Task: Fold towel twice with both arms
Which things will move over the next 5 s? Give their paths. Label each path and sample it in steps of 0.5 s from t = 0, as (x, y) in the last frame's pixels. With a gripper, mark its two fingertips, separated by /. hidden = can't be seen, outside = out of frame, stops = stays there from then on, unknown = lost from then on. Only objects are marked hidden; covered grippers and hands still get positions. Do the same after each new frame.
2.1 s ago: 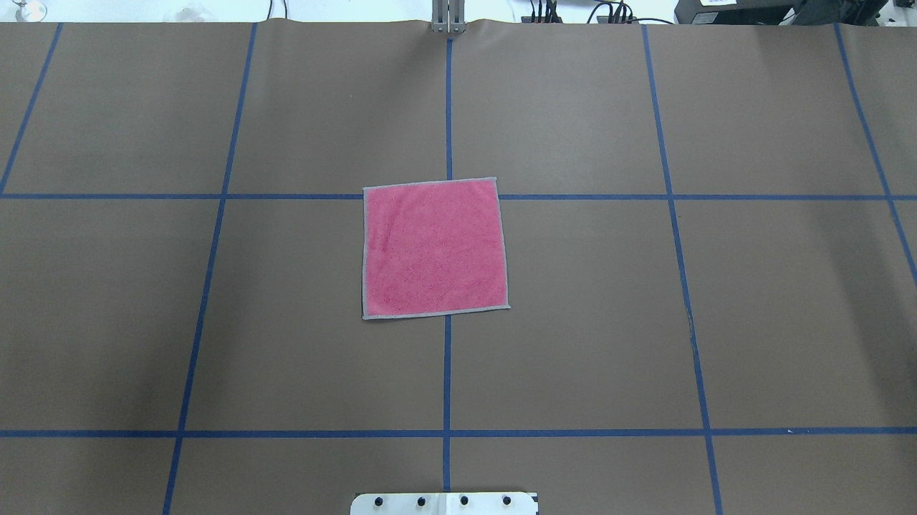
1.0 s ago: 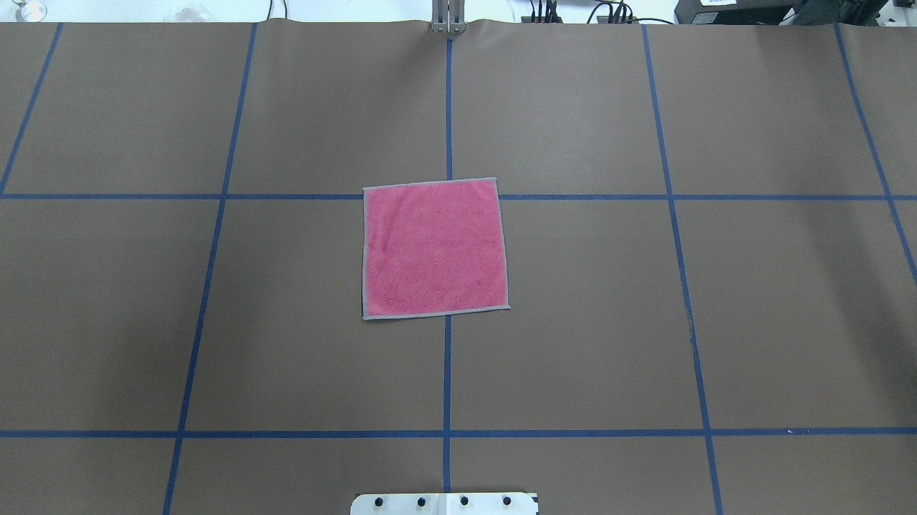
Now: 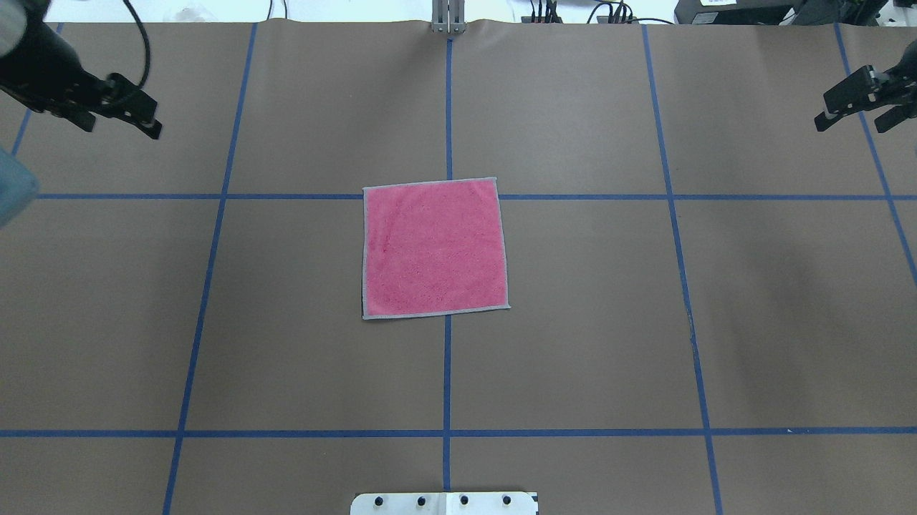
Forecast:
robot's left gripper: (91, 125)/(153, 132) (237, 197)/(288, 183) (306, 245)/(352, 226) (339, 266)/(381, 245) (343, 279)/(385, 258) (349, 300)/(392, 280) (361, 308)/(397, 291) (365, 311)/(397, 296) (365, 312)/(398, 296) (369, 311)/(397, 298) (383, 308)/(390, 304)
robot's right gripper: (820, 127)/(876, 128) (767, 133)/(818, 139) (708, 147)/(755, 156) (688, 153)/(734, 163) (683, 157)/(729, 167) stops

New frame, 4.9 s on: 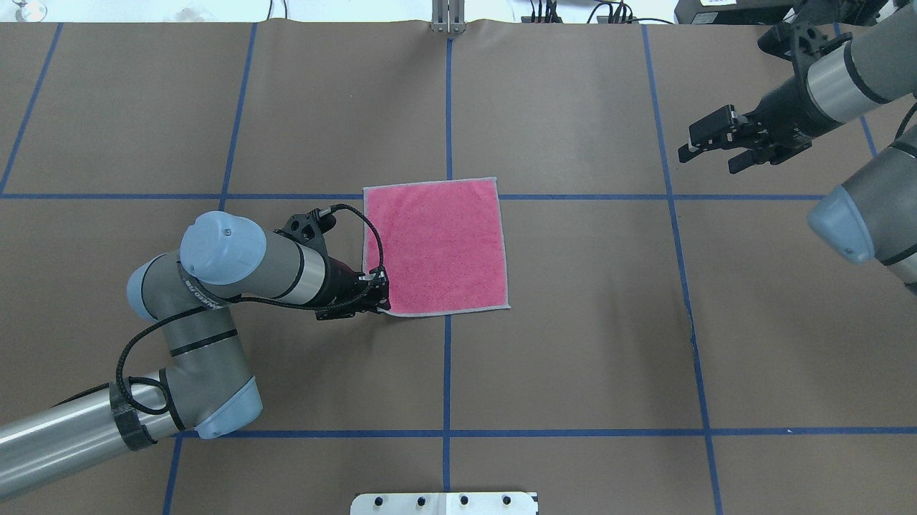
robot's left gripper: (379, 309)/(392, 303) (390, 306)/(391, 306) (395, 306)/(395, 306) (390, 298)/(391, 298) (379, 284)/(379, 283) stops
robot's right gripper: (681, 158)/(727, 168) (673, 162)/(719, 173) (583, 184)/(632, 201) (537, 214)/(587, 229) (514, 228)/(563, 244) (490, 242)/(537, 263) (471, 263)/(517, 288) (464, 282)/(510, 304) (465, 289)/(510, 311) (465, 294)/(507, 314) (463, 297)/(499, 314)

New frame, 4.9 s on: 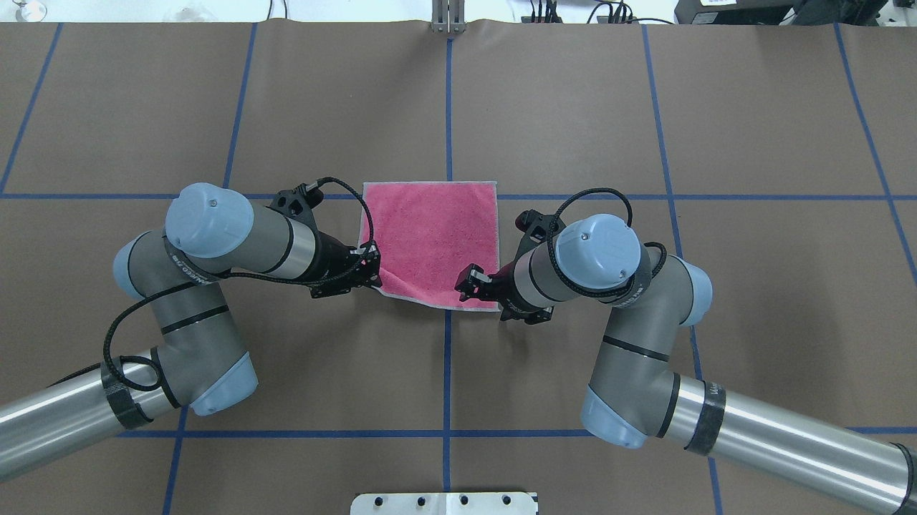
pink and grey towel: (431, 243) (431, 243) (431, 243) (431, 243) (430, 237) (428, 225) (426, 217) (424, 211) stops
robot's left gripper: (378, 283)/(379, 282) (378, 282)/(378, 282) (377, 282)/(378, 281) (377, 282)/(378, 281) (375, 274)/(376, 274) (378, 244)/(379, 244) (373, 218)/(374, 217) (373, 210)/(374, 209) (378, 199)/(378, 199) (379, 192)/(380, 191) (376, 191)/(377, 190)
robot's right gripper: (464, 297)/(502, 314) (464, 298)/(497, 314) (466, 299)/(497, 314) (481, 306)/(482, 306) (482, 297)/(482, 297) (486, 269)/(487, 270) (480, 243)/(481, 243) (481, 216)/(482, 217) (474, 202)/(475, 202) (482, 193)/(482, 193) (480, 191)/(480, 192)

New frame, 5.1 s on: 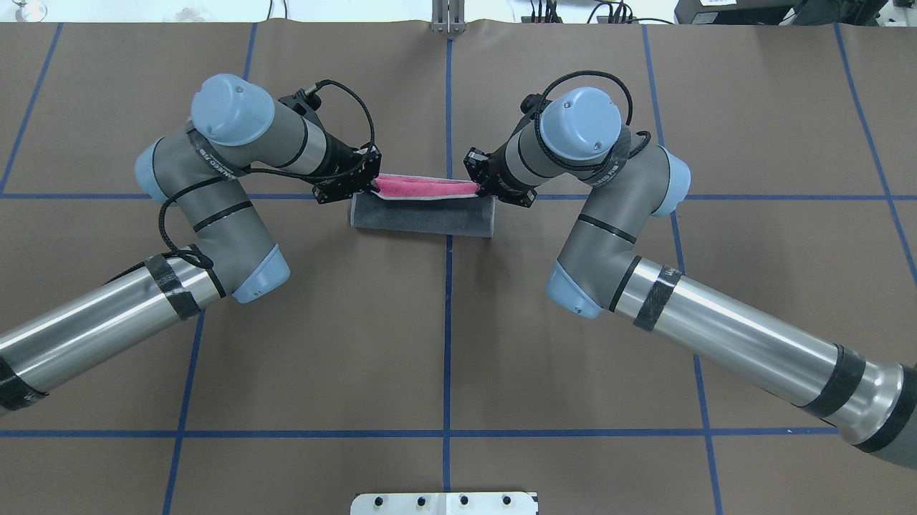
pink and grey towel: (424, 205) (424, 205) (425, 203) (425, 202) (426, 200) (426, 200) (426, 200) (426, 200) (426, 200) (434, 211) (432, 246)
robot's left gripper: (375, 190)/(376, 190) (374, 190)/(375, 189) (377, 188)/(387, 179) (361, 194)/(397, 161) (345, 164)/(381, 128) (332, 152)/(368, 115) stops
robot's right gripper: (480, 191)/(481, 192) (481, 192)/(481, 192) (470, 183)/(487, 195) (461, 166)/(502, 195) (458, 163)/(499, 194) (461, 179)/(502, 210) (461, 209)/(502, 237) (467, 215)/(500, 238) (481, 223)/(490, 229) (491, 233)/(491, 234) (472, 279)/(472, 279)

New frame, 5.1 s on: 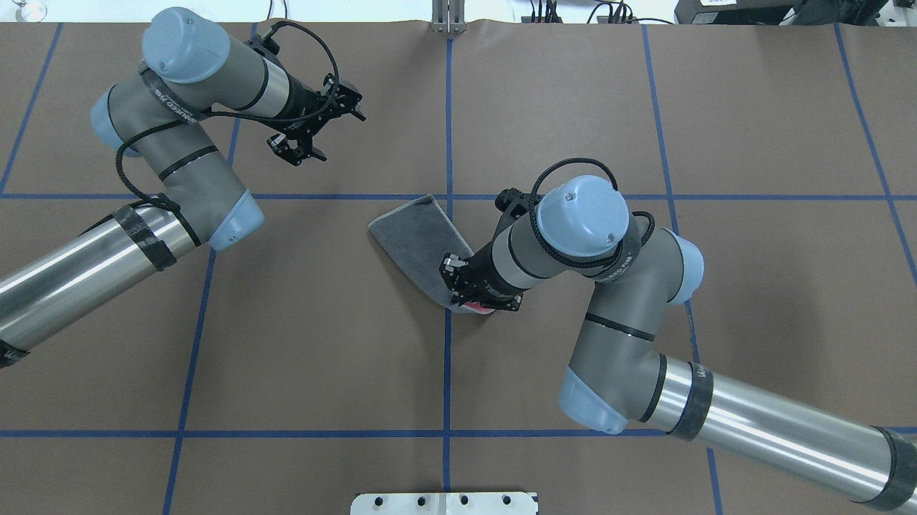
pink and grey towel: (431, 256) (399, 298) (386, 315) stops
robot's left gripper: (325, 156)/(361, 120) (311, 164)/(347, 130) (307, 166)/(343, 132) (306, 164)/(342, 131) (289, 159)/(327, 126) (214, 161)/(254, 132) (196, 169)/(235, 140) stops
robot's right gripper: (455, 299)/(455, 300) (376, 349)/(376, 349) (342, 343)/(361, 350) (341, 313)/(392, 335) (372, 278)/(422, 299) (383, 262)/(432, 282) (386, 236)/(434, 257) (379, 229)/(426, 249) (381, 227)/(427, 248) (389, 222)/(435, 241) (397, 199)/(443, 220)

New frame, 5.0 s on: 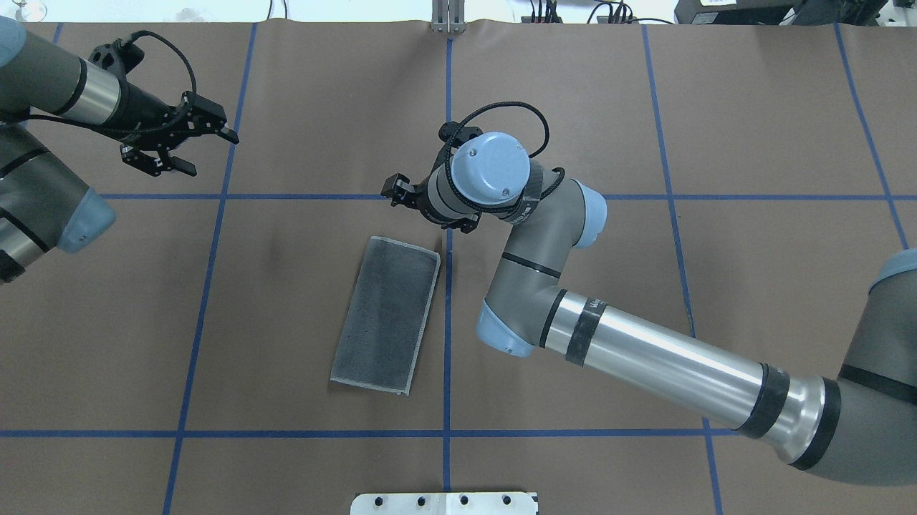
robot's left gripper: (198, 171)/(237, 142) (223, 188)/(260, 152) (283, 291)/(324, 255) (308, 360)/(352, 331) (312, 376)/(356, 349) (318, 378)/(357, 355) (327, 380)/(360, 360) (327, 380)/(359, 361) (332, 380)/(359, 364) (338, 379)/(360, 366) (350, 373)/(357, 369)
robot's right gripper: (397, 199)/(443, 220) (442, 141)/(487, 166) (510, 107)/(555, 132) (519, 101)/(564, 126) stops

